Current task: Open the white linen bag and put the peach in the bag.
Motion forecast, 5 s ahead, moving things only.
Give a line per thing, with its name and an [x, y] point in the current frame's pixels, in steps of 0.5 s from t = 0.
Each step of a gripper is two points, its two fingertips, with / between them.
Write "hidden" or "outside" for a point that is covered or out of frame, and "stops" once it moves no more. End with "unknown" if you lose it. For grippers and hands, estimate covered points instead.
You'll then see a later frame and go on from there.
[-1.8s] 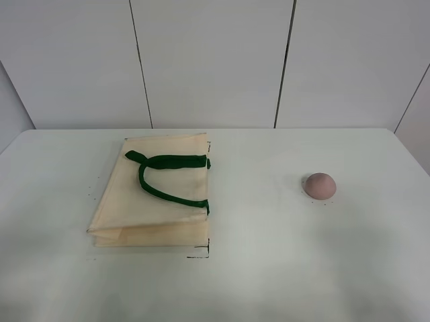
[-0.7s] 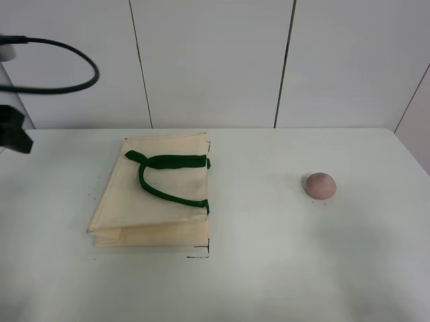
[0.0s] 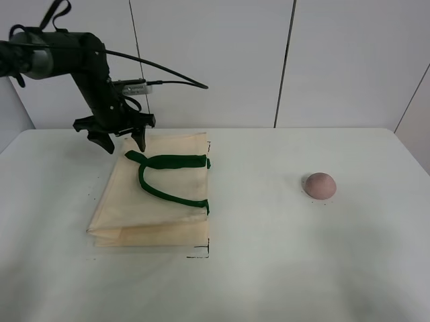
white linen bag with green handles: [156, 192] [156, 192] [155, 191] [155, 191] [150, 180] [153, 170] [157, 168] stops
pink peach: [320, 186] [320, 186] [320, 186] [320, 186] [320, 186] [320, 186] [320, 186] [320, 186] [320, 186] [320, 170] [253, 150]
left gripper: [112, 154]/[143, 152] [130, 180]/[160, 179] [135, 178]/[151, 177] [138, 158]/[142, 157] [126, 82]/[131, 81] [118, 50]/[123, 50] stops
right gripper: outside outside outside outside outside outside outside outside [300, 193]/[336, 187] [313, 174]/[325, 168] [246, 153]/[256, 147]

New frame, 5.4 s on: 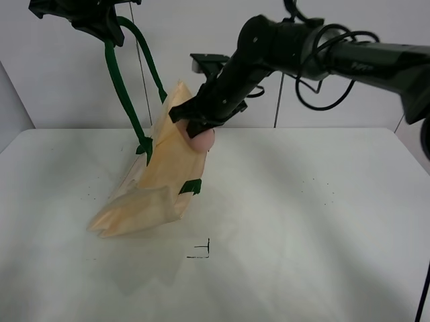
white linen bag with green handles: [157, 168] [157, 169] [157, 171] [158, 171] [158, 171] [158, 171] [158, 171] [158, 171] [159, 175] [161, 184] [161, 190]
pink peach: [198, 136] [174, 162] [172, 177] [170, 180] [170, 180] [170, 180] [170, 180] [170, 180] [171, 180] [173, 181] hidden
left gripper: [117, 46]/[122, 46] [117, 46]/[122, 46] [117, 47]/[122, 47] [117, 48]/[122, 48] [117, 48]/[122, 48] [117, 48]/[122, 48] [117, 48]/[122, 48] [117, 48]/[122, 48] [120, 57]/[126, 57] [137, 94]/[142, 94] [143, 133]/[156, 134]
right gripper: [190, 138]/[201, 131] [161, 158]/[186, 149] [182, 163]/[223, 150] [252, 161]/[291, 151] [317, 154]/[357, 152] [324, 153]/[367, 151] [376, 210]/[426, 207] outside outside outside outside

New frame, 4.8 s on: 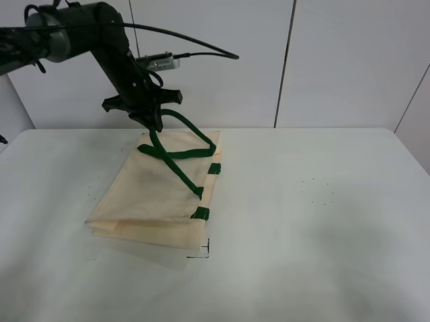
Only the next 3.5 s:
left gripper: [156, 132]/[161, 131] [124, 135]/[149, 137] [77, 140]/[106, 138] [27, 159]/[64, 157] outside outside outside outside

